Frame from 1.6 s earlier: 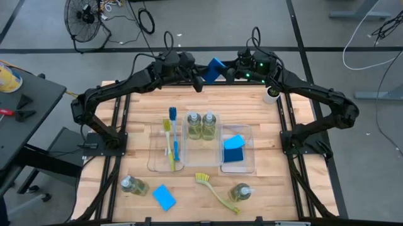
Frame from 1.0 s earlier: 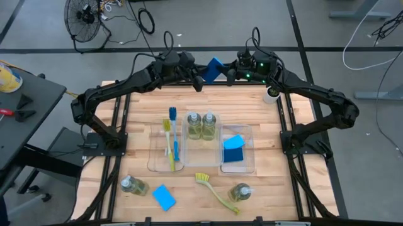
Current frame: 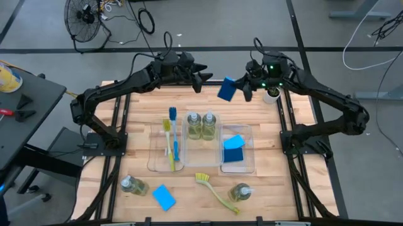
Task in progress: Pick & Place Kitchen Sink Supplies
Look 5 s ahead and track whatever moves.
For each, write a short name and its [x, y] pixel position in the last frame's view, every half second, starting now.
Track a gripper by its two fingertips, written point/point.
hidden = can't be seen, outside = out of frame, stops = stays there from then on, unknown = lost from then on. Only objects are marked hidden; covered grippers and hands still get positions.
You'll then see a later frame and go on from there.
blue sponge: [227, 89] [237, 108] [246, 128] [246, 145] [241, 161] stops
robot's left gripper: [207, 67]/[213, 75] [207, 67]/[213, 74] [207, 67]/[213, 74] [207, 67]/[213, 74] [208, 67]/[213, 75] [192, 76]/[195, 85] [180, 92]/[181, 102] [169, 116]/[167, 126] [158, 132]/[153, 143] [160, 123]/[157, 135] [163, 107]/[163, 120]
robot's right gripper: [230, 85]/[230, 84] [244, 111]/[244, 111] [248, 127]/[248, 127] [249, 133]/[249, 130] [249, 133]/[249, 128] [248, 131]/[248, 126] [245, 129]/[245, 123] [240, 126]/[240, 120] [239, 127]/[238, 121] [242, 147]/[239, 140] [251, 169]/[246, 160]

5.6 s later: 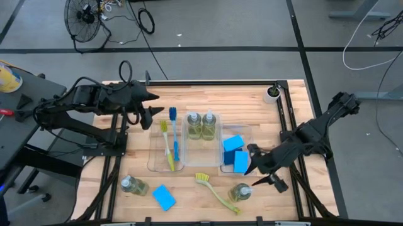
clear soap bottle: [240, 193] [240, 193] [240, 193] [240, 193] [240, 192] [240, 194] [238, 188] [229, 174] [220, 149] [216, 145] [213, 147]
robot's right gripper: [252, 185]/[246, 175] [251, 195]/[245, 185] [247, 198]/[242, 188] [244, 199]/[239, 188] [244, 196]/[241, 188] [243, 195]/[241, 190] [242, 189]/[240, 184] [238, 171]/[236, 166] [229, 144]/[228, 138] [222, 138]/[221, 133] [213, 145]/[212, 140]

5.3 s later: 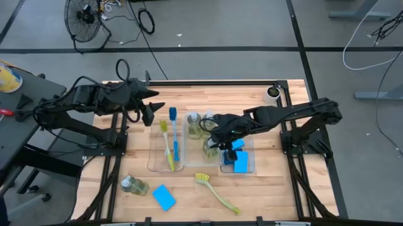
robot's right gripper: [211, 147]/[210, 143] [209, 149]/[208, 145] [210, 152]/[208, 142] [213, 152]/[210, 137] [229, 165]/[222, 150] [238, 183]/[233, 167] [232, 201]/[232, 185] [226, 208]/[229, 193] [218, 206]/[223, 193] [214, 201]/[219, 189] [215, 199]/[218, 193]

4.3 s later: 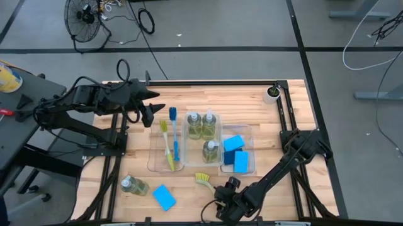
green dish brush: [216, 193] [216, 193] [213, 196] [212, 196] [209, 194] [204, 183] [200, 150] [197, 126] [196, 107] [195, 97] [195, 98]
robot's left gripper: [160, 95]/[165, 105] [160, 95]/[165, 105] [160, 95]/[165, 105] [160, 95]/[165, 105] [160, 95]/[165, 105] [163, 95]/[167, 105] [169, 96]/[171, 107] [174, 102]/[173, 115] [189, 96]/[190, 111] [199, 93]/[202, 108] [199, 94]/[202, 101]
robot's right gripper: [216, 202]/[221, 190] [214, 199]/[218, 190] [216, 199]/[217, 196] [215, 199]/[215, 199] [213, 197]/[213, 196] [208, 190]/[209, 189] [202, 156]/[203, 155] [197, 132]/[197, 131] [195, 114]/[196, 113] [195, 108]/[196, 107] [195, 108]/[196, 108]

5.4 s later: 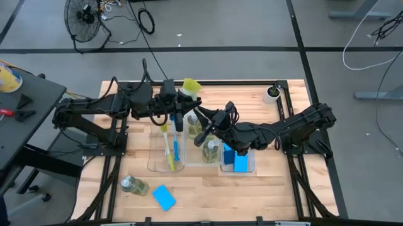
green dish brush: [195, 101] [191, 99] [167, 95] [161, 101] [156, 109] [161, 122] [162, 131] [160, 134] [157, 133] [159, 142] [160, 143]
robot's left gripper: [200, 97]/[201, 99] [196, 96]/[197, 98] [173, 90]/[174, 92] [159, 94]/[160, 96] [161, 107]/[162, 109] [170, 121]/[171, 122] [166, 128]/[168, 129] [161, 129]/[162, 131] [159, 127]/[160, 129] [159, 141]/[160, 142] [162, 141]/[163, 143]
robot's right gripper: [194, 109]/[196, 107] [190, 115]/[196, 108] [201, 117]/[212, 107] [221, 115]/[232, 106] stops

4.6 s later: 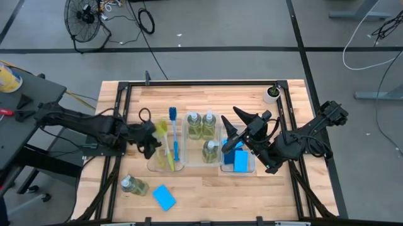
green dish brush: [159, 144] [160, 143] [159, 142] [157, 140] [156, 138] stops
robot's left gripper: [161, 143]/[162, 144] [162, 140]/[163, 142] [161, 136]/[164, 144] [155, 134]/[160, 144] [151, 127]/[158, 136] [156, 130]/[159, 141] [151, 146]/[151, 158] [150, 158]/[145, 171] [134, 176]/[127, 188] [122, 165]/[117, 177] [116, 160]/[114, 173]

